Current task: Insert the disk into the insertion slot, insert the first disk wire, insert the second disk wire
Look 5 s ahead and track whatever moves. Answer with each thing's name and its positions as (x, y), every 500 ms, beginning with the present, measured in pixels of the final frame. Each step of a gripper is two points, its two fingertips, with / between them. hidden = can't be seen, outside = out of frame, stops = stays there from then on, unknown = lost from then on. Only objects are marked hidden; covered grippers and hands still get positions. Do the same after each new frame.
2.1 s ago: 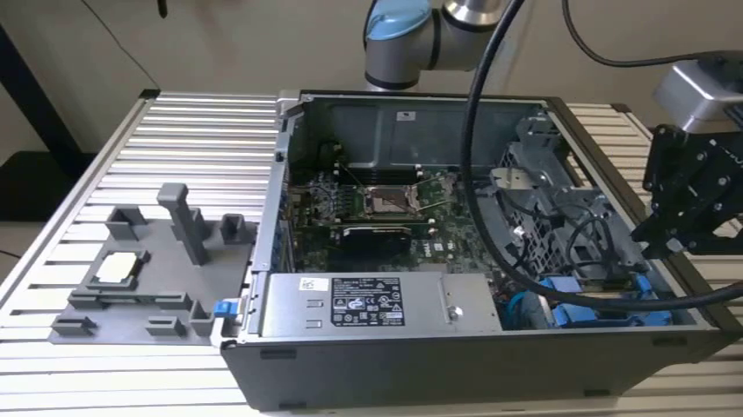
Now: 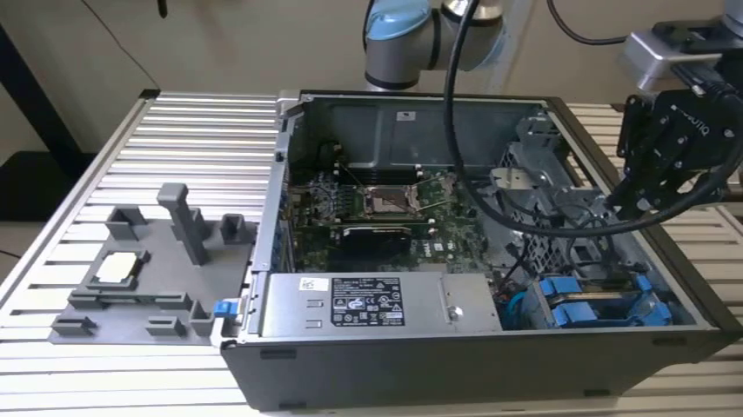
gripper: (617, 202)/(625, 215) (603, 203)/(611, 215) (584, 203)/(591, 216) (565, 204)/(572, 216) (556, 204)/(563, 217) (557, 208)/(564, 221) (550, 204)/(557, 216) (549, 206)/(556, 217) (547, 208)/(555, 219) (546, 213)/(553, 224) (546, 216)/(554, 227)

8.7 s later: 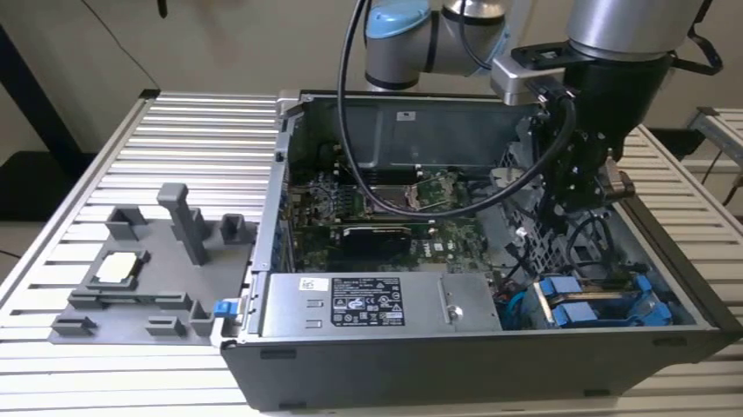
black disk cable with white tag: (526, 215) (526, 215) (526, 215) (526, 215) (526, 215) (526, 215) (526, 215) (527, 216) (531, 218) (536, 221) (543, 224)
gripper: (548, 217)/(552, 223) (549, 220)/(554, 226) (548, 219)/(556, 227) (548, 218)/(557, 229) (549, 218)/(559, 229) (551, 218)/(560, 229) (552, 219)/(559, 226) (553, 220)/(557, 225) (556, 224)/(559, 228) (565, 234)/(568, 238) (573, 245)/(577, 249)

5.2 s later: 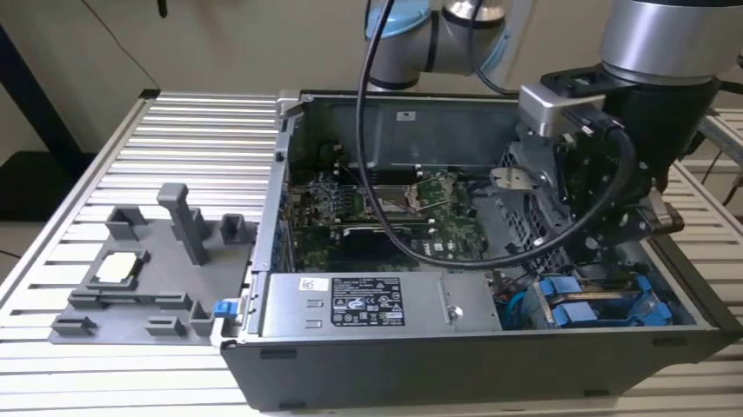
gripper: (577, 250)/(581, 254) (587, 262)/(591, 266) (592, 268)/(596, 273) (586, 260)/(590, 265) (579, 248)/(582, 253) (578, 245)/(581, 249) (583, 251)/(586, 255) (586, 254)/(589, 259) (586, 257)/(589, 262) (587, 258)/(590, 263) (592, 259)/(595, 264)

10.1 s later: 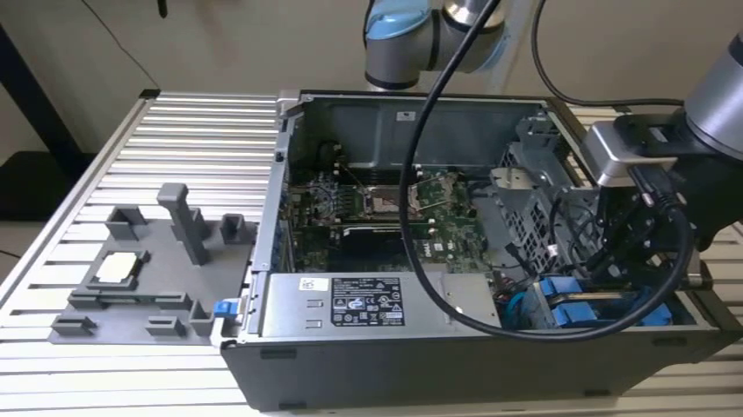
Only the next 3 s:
gripper: (599, 268)/(601, 273) (598, 269)/(600, 274) (596, 271)/(599, 276) (595, 272)/(597, 277) (593, 266)/(601, 284) (596, 263)/(604, 281) (603, 254)/(612, 272)

